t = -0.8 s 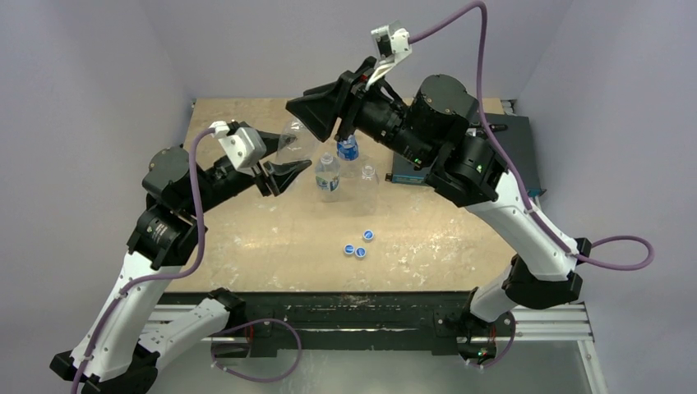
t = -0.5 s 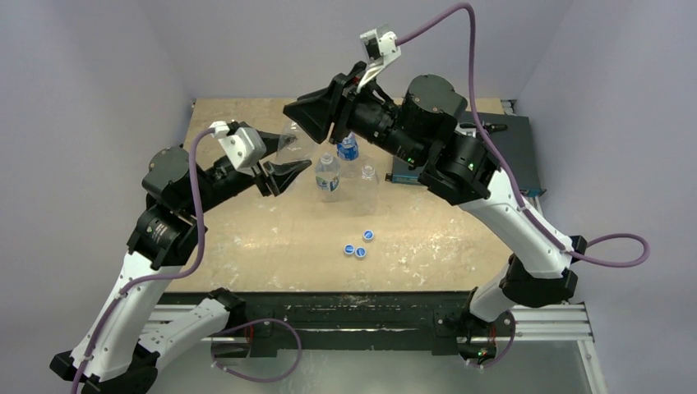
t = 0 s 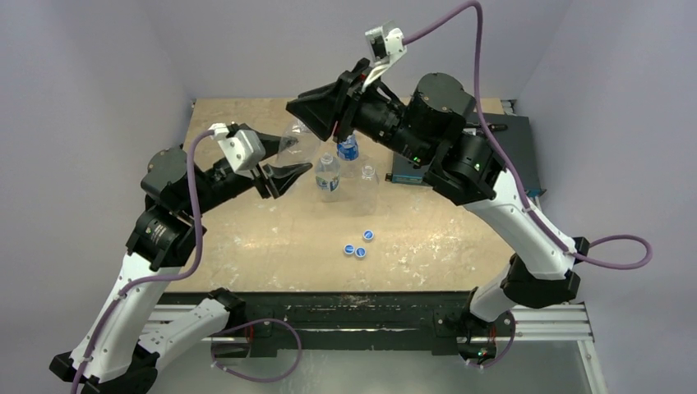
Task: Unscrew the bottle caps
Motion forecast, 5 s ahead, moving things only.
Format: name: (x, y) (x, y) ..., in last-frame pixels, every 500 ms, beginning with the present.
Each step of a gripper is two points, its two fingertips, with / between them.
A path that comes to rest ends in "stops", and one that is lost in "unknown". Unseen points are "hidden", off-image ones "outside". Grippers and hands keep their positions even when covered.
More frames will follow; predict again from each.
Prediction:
clear unlabeled plastic bottle: (296, 145) (308, 175) (308, 183) (307, 190) (307, 190) (307, 190) (309, 191) (313, 192) (318, 190) (325, 191) (338, 210)
white bottle cap: hidden (393, 94) hidden hidden hidden hidden (379, 239) stops
robot's left gripper: (299, 142)/(311, 161) (314, 167)/(319, 190) (314, 178)/(319, 200) (314, 181)/(319, 203) (314, 181)/(319, 203) (314, 181)/(319, 203) (316, 183)/(320, 205) (317, 184)/(322, 205) (319, 184)/(323, 205) (311, 172)/(324, 212) (282, 144)/(311, 171)
robot's right gripper: (289, 102)/(299, 95) (365, 92)/(375, 83) (382, 212)/(391, 209) (390, 233)/(399, 233) (377, 240)/(386, 240) (373, 237)/(393, 238) (372, 187)/(400, 178) (347, 182)/(366, 153) (313, 168)/(320, 156) (328, 168)/(337, 160) (328, 192)/(337, 186)

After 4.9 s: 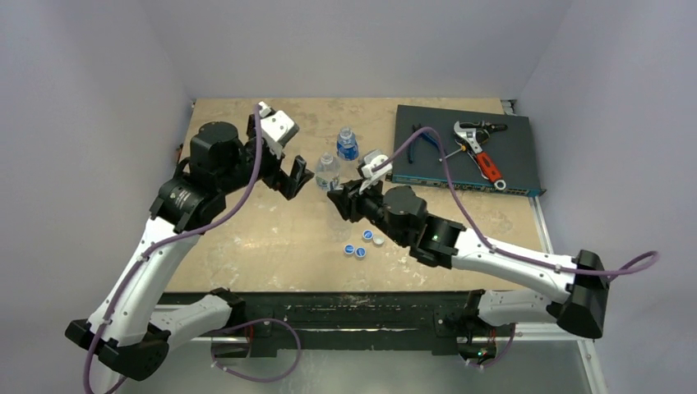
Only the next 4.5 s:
robot's left gripper: (285, 145)/(313, 173) (262, 136)/(296, 155) (257, 133)/(291, 151) (255, 131)/(290, 148) (255, 130)/(290, 147) (224, 132)/(258, 141) (240, 176)/(270, 184) (244, 185)/(273, 193) (241, 186)/(270, 192) (241, 182)/(270, 186)
robot's right gripper: (330, 192)/(339, 186) (323, 191)/(333, 187) (328, 191)/(338, 187) (323, 194)/(343, 186) (319, 193)/(348, 181) (378, 132)/(414, 130) (454, 154)/(483, 169) (459, 160)/(489, 172) (451, 171)/(481, 180) (453, 168)/(483, 177)

